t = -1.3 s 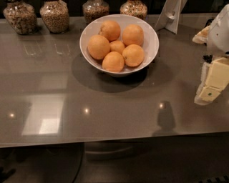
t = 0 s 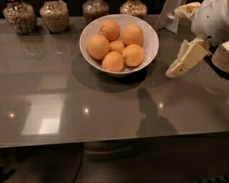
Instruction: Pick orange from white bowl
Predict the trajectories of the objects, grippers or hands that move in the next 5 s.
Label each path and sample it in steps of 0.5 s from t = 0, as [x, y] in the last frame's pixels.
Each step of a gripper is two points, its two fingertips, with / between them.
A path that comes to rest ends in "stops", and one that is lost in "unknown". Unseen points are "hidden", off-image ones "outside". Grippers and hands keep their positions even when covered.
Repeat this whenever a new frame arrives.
robot gripper: [167, 75]/[175, 11] [157, 68]/[164, 4] [146, 63]/[150, 4] [135, 59]/[134, 7] [125, 55]/[119, 10] [116, 49]/[110, 15] [108, 49]/[102, 19] [104, 53]/[97, 22] [101, 56]/[93, 26] [100, 58]/[92, 29] [98, 59]/[91, 31]

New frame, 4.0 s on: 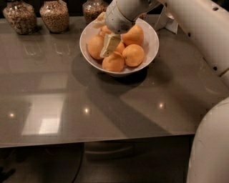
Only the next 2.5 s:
robot gripper: [101, 56]/[93, 26] [100, 58]/[92, 29] [98, 59]/[91, 31] [97, 61]/[91, 34] [98, 61]/[92, 36] [99, 60]/[93, 36]

